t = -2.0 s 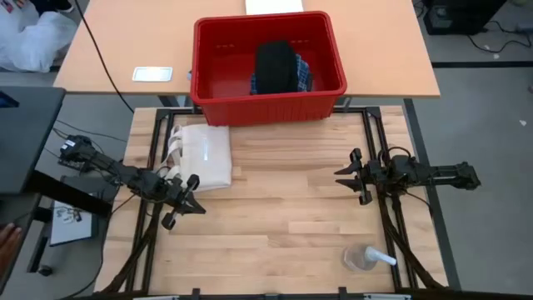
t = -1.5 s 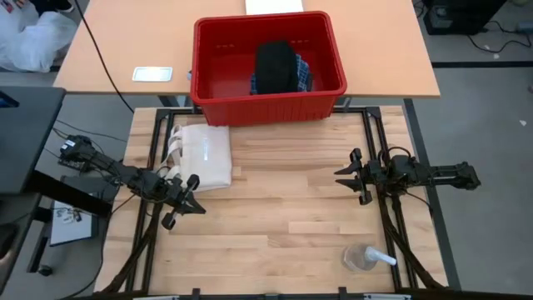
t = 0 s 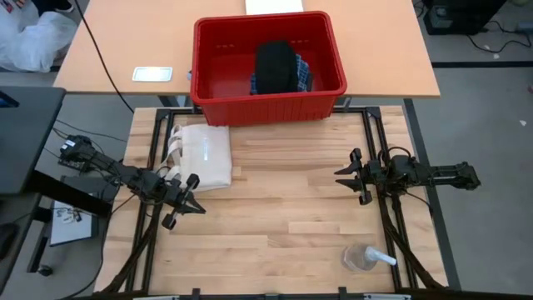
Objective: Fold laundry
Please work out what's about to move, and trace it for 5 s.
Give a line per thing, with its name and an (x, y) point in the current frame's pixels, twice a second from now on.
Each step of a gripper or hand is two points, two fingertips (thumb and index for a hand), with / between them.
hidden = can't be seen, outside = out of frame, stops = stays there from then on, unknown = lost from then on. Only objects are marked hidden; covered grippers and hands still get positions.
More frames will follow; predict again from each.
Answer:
robot's left gripper: (206, 213)/(205, 214) (207, 211)/(206, 212) (202, 193)/(202, 194) (180, 176)/(180, 177) (174, 158)/(173, 158) (179, 146)/(179, 146) (210, 157)/(210, 157) (226, 147)/(226, 147) (245, 128)/(247, 129) (260, 96)/(264, 95) (260, 77)/(266, 75)
robot's right gripper: (336, 181)/(334, 174) (336, 181)/(334, 174) (335, 175)/(335, 168) (362, 160)/(358, 154) (377, 130)/(371, 128) (365, 126)/(360, 127) (346, 129)/(343, 129) (332, 128)/(331, 126) (325, 128)/(324, 126) (323, 130)/(322, 129) (312, 139)/(312, 137)

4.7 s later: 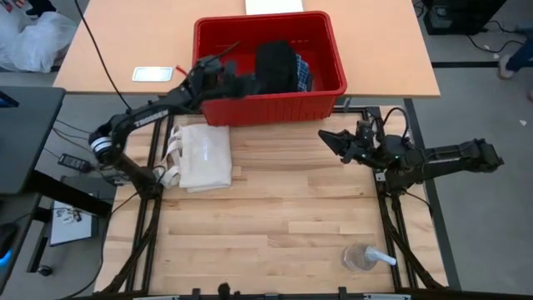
hand on the left: outside outside (248, 281)/(232, 272) (241, 282)/(221, 274) (244, 280)/(225, 272) (250, 280)/(235, 270) (257, 278)/(241, 269) (265, 279)/(249, 271) (260, 279)/(246, 271) (251, 287)/(238, 278) (247, 287)/(234, 279)
robot's left gripper: (262, 85)/(267, 84) (252, 68)/(259, 66) (261, 67)/(265, 64) (252, 75)/(258, 72) (251, 80)/(257, 77) (256, 76)/(262, 73) (255, 79)/(264, 73) (265, 76)/(272, 71) (268, 76)/(268, 76) (264, 70)/(265, 70) (262, 75)/(264, 75)
robot's right gripper: (318, 134)/(318, 133) (309, 138)/(310, 137) (311, 132)/(311, 130) (311, 131)/(311, 130) (311, 129)/(311, 129) (311, 129)/(311, 129) (311, 129)/(311, 129) (311, 129)/(311, 128) (311, 129)/(311, 128) (311, 128)/(312, 127) (312, 106)/(314, 106)

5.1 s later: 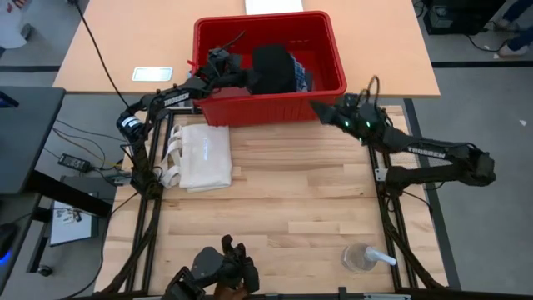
hand on the left: (247, 287)/(233, 278) (246, 288)/(231, 278) (246, 291)/(233, 282) (247, 290)/(234, 281) (247, 288)/(233, 279) (246, 286)/(232, 277) (247, 285)/(233, 277) (252, 289)/(238, 280) (252, 291)/(238, 282) (248, 289)/(233, 280) (238, 283)/(220, 274)
robot's left gripper: (261, 77)/(264, 77) (258, 78)/(263, 77) (260, 76)/(264, 76) (262, 74)/(266, 75) (257, 73)/(262, 74) (258, 62)/(263, 63) (256, 75)/(261, 75) (265, 69)/(270, 70) (264, 70)/(269, 71) (267, 73)/(272, 75) (255, 75)/(261, 78)
robot's right gripper: (309, 99)/(313, 99) (296, 72)/(303, 73) (297, 70)/(306, 72) (291, 66)/(299, 67) (294, 65)/(303, 65) (293, 66)/(301, 66) (293, 66)/(300, 67) (292, 65)/(300, 65) (289, 67)/(300, 66) (288, 67)/(298, 65) (285, 70)/(294, 68)

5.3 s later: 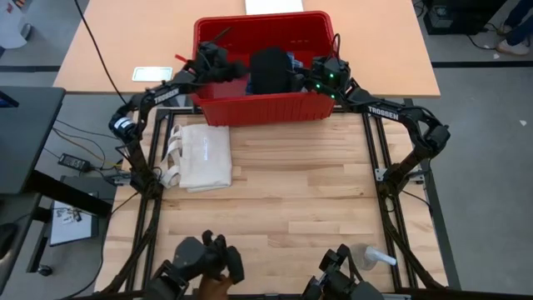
folded black garment: (271, 71) (271, 71) (271, 71) (271, 72) (271, 69) (271, 64) (279, 87) (299, 142) (317, 172) (320, 178) (318, 169)
hand on the left: (232, 279)/(212, 271) (236, 282)/(216, 275) (246, 280)/(227, 274) (254, 279)/(238, 273) (260, 274)/(247, 268) (261, 275)/(248, 271) (258, 289)/(247, 283) outside outside outside outside
robot's left gripper: (245, 71)/(251, 70) (247, 81)/(253, 77) (254, 82)/(260, 76) (264, 74)/(270, 70) (269, 77)/(270, 76) (263, 50)/(263, 50) (285, 78)/(284, 78) (310, 139)/(309, 139) (323, 162)/(323, 162) (318, 176)/(319, 176) (314, 160)/(320, 159)
robot's right gripper: (285, 70)/(293, 68) (285, 70)/(293, 68) (284, 71)/(292, 69) (283, 71)/(291, 70) (283, 72)/(290, 70) (306, 56)/(314, 52) (331, 62)/(339, 59) (354, 74)/(361, 70) stops

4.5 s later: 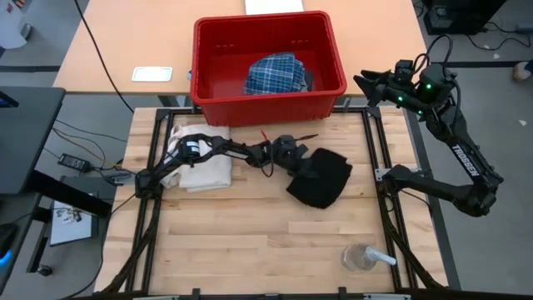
folded black garment: (320, 178) (318, 169) (311, 157) (316, 166) (314, 166) stops
robot's left gripper: (318, 176)/(319, 176) (314, 160)/(320, 159) (304, 160)/(313, 160) (307, 170)/(315, 172) (302, 160)/(310, 165) (293, 156)/(302, 162) (285, 146)/(295, 153) (300, 100)/(308, 109) (264, 61)/(272, 60) (250, 50)/(259, 49) (235, 51)/(244, 46)
robot's right gripper: (354, 77)/(360, 72) (354, 77)/(360, 72) (354, 75)/(361, 70) (352, 75)/(358, 71) (351, 76)/(357, 72) (352, 75)/(358, 70) (352, 75)/(357, 70) (348, 76)/(353, 71) (326, 72)/(332, 66) (307, 57)/(310, 53) (291, 48)/(294, 45)

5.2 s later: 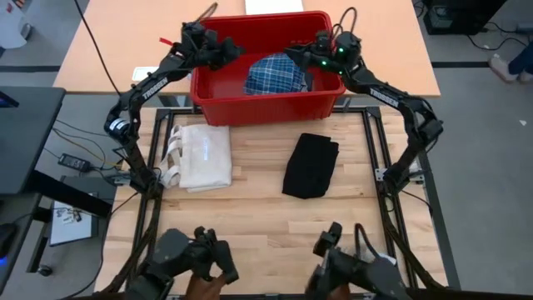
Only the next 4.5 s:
blue plaid garment: (276, 75) (278, 74) (280, 74) (282, 73) (284, 73) (287, 74) (288, 70) (292, 64) (310, 77) (331, 111)
hand on the left: (227, 277)/(204, 268) (239, 276)/(218, 267) (251, 275)/(232, 266) (262, 273)/(242, 265) (270, 273)/(249, 267) (273, 272)/(257, 265) (268, 267)/(256, 260) (261, 266)/(252, 257) outside outside
hand on the right: (325, 291)/(340, 281) (324, 287)/(341, 278) (323, 284)/(342, 275) (324, 280)/(344, 273) (327, 278)/(347, 272) (329, 281)/(349, 275) (341, 287)/(358, 281) (361, 296)/(372, 288) outside outside
robot's left gripper: (239, 59)/(247, 52) (247, 76)/(256, 69) (258, 83)/(265, 74) (270, 80)/(276, 72) (269, 77)/(277, 72) (280, 84)/(286, 77) (276, 75)/(276, 75) (281, 50)/(281, 50) (289, 47)/(289, 47) (323, 92)/(323, 92)
robot's right gripper: (284, 50)/(288, 47) (283, 57)/(288, 55) (285, 64)/(292, 61) (294, 73)/(304, 70) (296, 75)/(305, 71) (294, 76)/(302, 72) (301, 65)/(309, 61) (316, 53)/(325, 48) (347, 35)/(358, 31) (369, 43)/(379, 39)

